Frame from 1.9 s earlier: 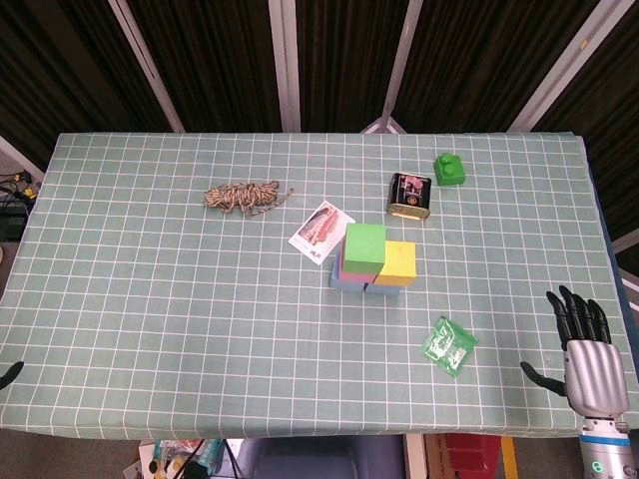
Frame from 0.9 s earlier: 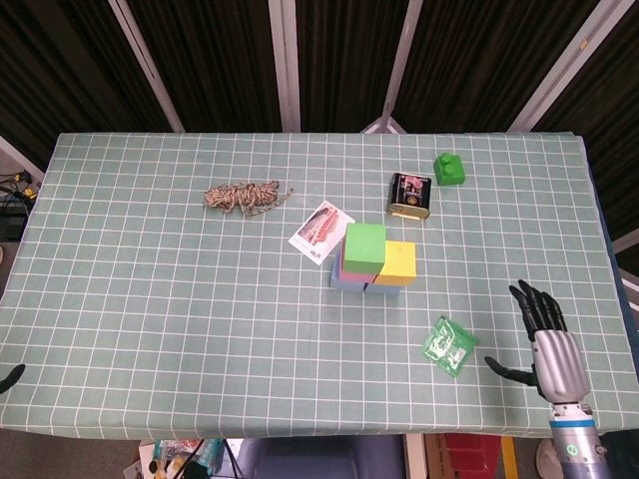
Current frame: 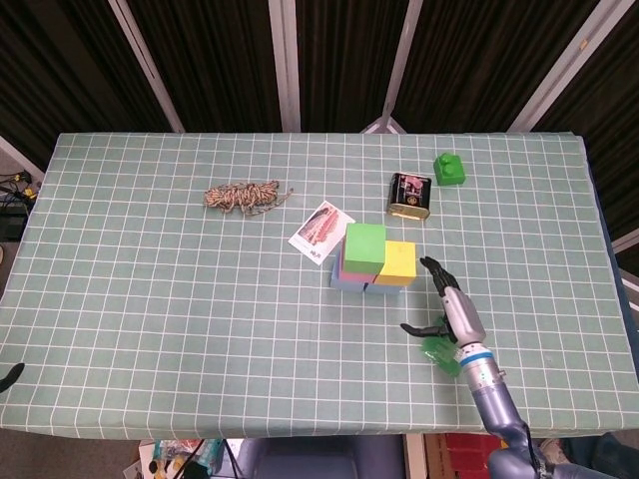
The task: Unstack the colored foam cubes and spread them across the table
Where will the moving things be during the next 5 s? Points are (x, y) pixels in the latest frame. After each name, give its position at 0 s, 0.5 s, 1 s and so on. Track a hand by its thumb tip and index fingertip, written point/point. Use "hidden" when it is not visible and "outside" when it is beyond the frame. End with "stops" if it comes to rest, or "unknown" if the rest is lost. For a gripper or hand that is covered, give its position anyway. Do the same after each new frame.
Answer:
yellow foam cube: (395, 262) (394, 257) (394, 258) (392, 261) (403, 252) (451, 243) (457, 249) (426, 288) (437, 306) stops
blue foam cube: (383, 274) (383, 271) (383, 271) (382, 272) (394, 264) (457, 249) (492, 246) (482, 246) (484, 249) (479, 253) (477, 254)
right hand: (402, 325)/(421, 259) (387, 314)/(415, 256) (386, 295)/(410, 236) (377, 289)/(400, 230) (390, 280)/(413, 226) (451, 266)/(472, 209) (485, 265)/(491, 206) (484, 265)/(492, 206) (477, 265)/(504, 215) (478, 270)/(509, 219) (468, 271)/(498, 212)

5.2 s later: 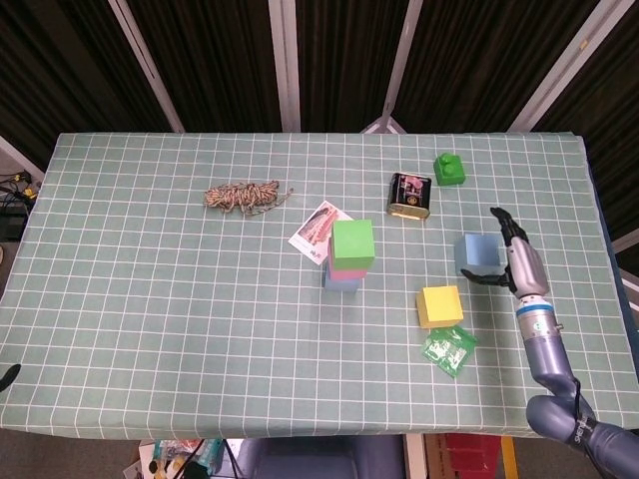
green foam cube: (353, 244) (353, 244) (353, 244) (352, 241) (373, 222) (415, 211) (404, 213) (390, 238) (390, 260) stops
right hand: (462, 270)/(491, 209) (393, 291)/(409, 223) (356, 275)/(377, 208) (348, 264)/(369, 201) (368, 245)/(390, 189) (410, 232)/(433, 178) (402, 233)/(420, 180) (384, 236)/(403, 177) (394, 255)/(411, 186) (385, 274)/(396, 203) (358, 288)/(363, 218)

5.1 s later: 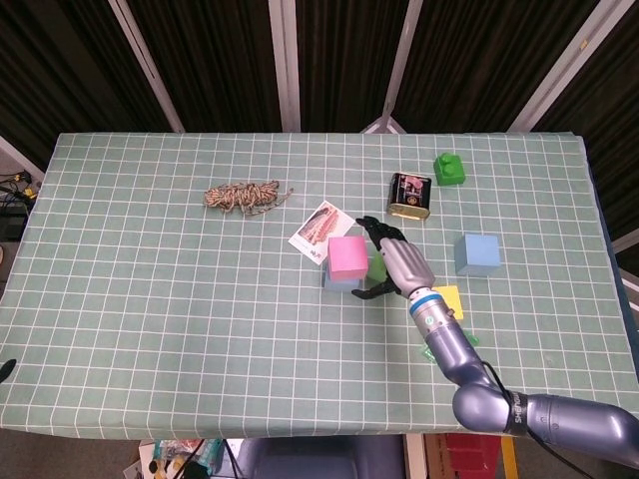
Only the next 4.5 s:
pink foam cube: (347, 257) (347, 257) (347, 257) (341, 258) (376, 279) (381, 332) (365, 351) (346, 361) (339, 359) (339, 359)
right hand: (352, 291)/(356, 221) (326, 294)/(326, 224) (338, 276)/(338, 209) (332, 276)/(335, 219) (369, 298)/(372, 239) (376, 351)/(372, 291) (361, 371)/(353, 311) (342, 380)/(333, 320) (379, 358)/(375, 285) (452, 361)/(454, 286)

